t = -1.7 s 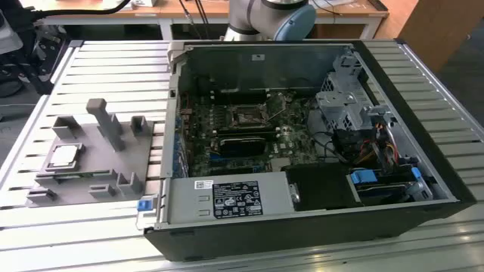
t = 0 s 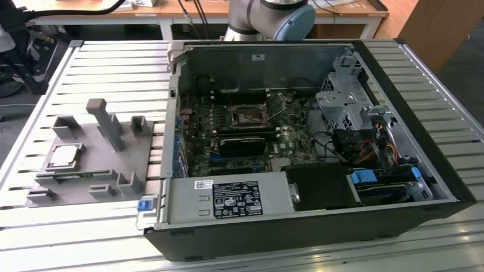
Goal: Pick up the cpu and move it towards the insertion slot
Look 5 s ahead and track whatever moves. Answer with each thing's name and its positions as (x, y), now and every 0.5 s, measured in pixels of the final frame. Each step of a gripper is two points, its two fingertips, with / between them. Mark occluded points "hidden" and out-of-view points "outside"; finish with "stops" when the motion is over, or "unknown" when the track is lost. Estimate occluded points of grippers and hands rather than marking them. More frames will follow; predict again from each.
black robot gripper: (0, 91)/(41, 91) (0, 93)/(34, 92) (0, 95)/(28, 93) (0, 96)/(22, 94) (0, 97)/(24, 95) (0, 99)/(29, 96) (0, 102)/(38, 99) (0, 104)/(44, 102) (1, 109)/(47, 106) (3, 113)/(50, 110) (6, 116)/(52, 114)

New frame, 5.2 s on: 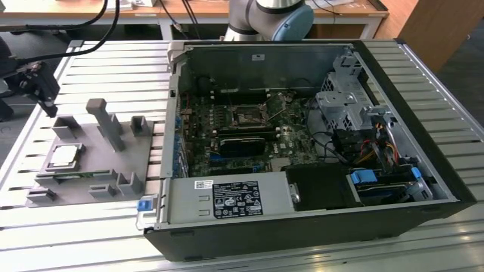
black robot gripper: (8, 118)/(53, 116) (10, 121)/(55, 119) (13, 125)/(58, 123) (16, 128)/(60, 126) (18, 131)/(62, 129) (21, 134)/(64, 132) (23, 137)/(65, 134) (26, 139)/(67, 137) (28, 142)/(69, 139) (31, 144)/(71, 142) (33, 147)/(73, 144)

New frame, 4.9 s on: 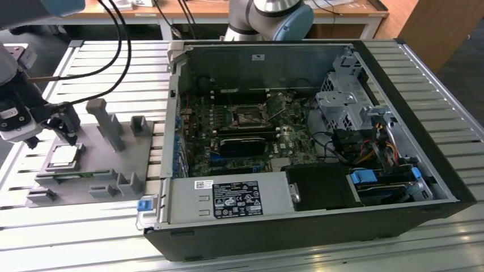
black robot gripper: (33, 147)/(73, 144) (35, 150)/(75, 147) (37, 153)/(78, 150) (39, 155)/(79, 153) (42, 157)/(81, 154) (43, 158)/(81, 155) (45, 159)/(81, 156) (47, 160)/(79, 157) stops

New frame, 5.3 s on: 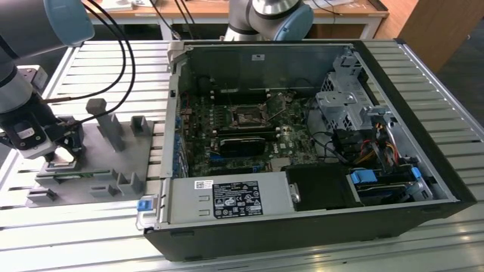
silver square CPU: (64, 155) (62, 154) (60, 151) (57, 149) (56, 147) (54, 145) (52, 143) (51, 142) (49, 141) (48, 139) (46, 138)
black robot gripper: (50, 160)/(78, 158) (49, 159)/(77, 157) (46, 156)/(75, 153) (44, 154)/(73, 151) (42, 152)/(71, 150) (41, 150)/(69, 148) (39, 149)/(68, 146) (38, 147)/(67, 145) (37, 146)/(65, 143) stops

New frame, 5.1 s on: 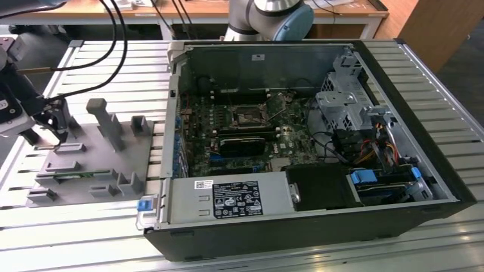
silver square CPU: (46, 138) (44, 136) (43, 134) (42, 132) (40, 130) (39, 129) (37, 127) (35, 126) (33, 123) (31, 121) (29, 119)
black robot gripper: (33, 143)/(63, 141) (32, 141)/(62, 139) (30, 139)/(60, 137) (29, 138)/(59, 136) (27, 136)/(58, 134) (25, 134)/(56, 132) (23, 133)/(55, 131) (22, 131)/(53, 129) (20, 129)/(51, 127) (17, 126)/(49, 124) (14, 124)/(47, 122)

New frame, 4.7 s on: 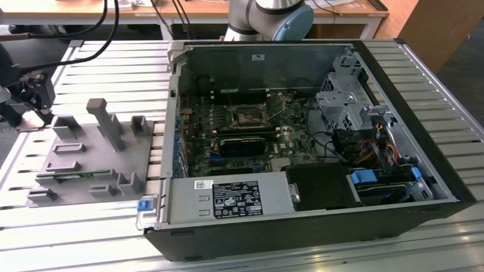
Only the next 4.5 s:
silver square CPU: (30, 120) (28, 118) (25, 116) (23, 113) (21, 110) (18, 108) (16, 105) (13, 102) (10, 98) (7, 94)
black robot gripper: (16, 125)/(48, 123) (13, 123)/(47, 121) (10, 121)/(45, 118) (7, 118)/(43, 116) (5, 115)/(40, 114) (2, 113)/(39, 111) (1, 110)/(36, 107) (0, 106)/(33, 104) (0, 103)/(31, 100) (0, 99)/(28, 97)

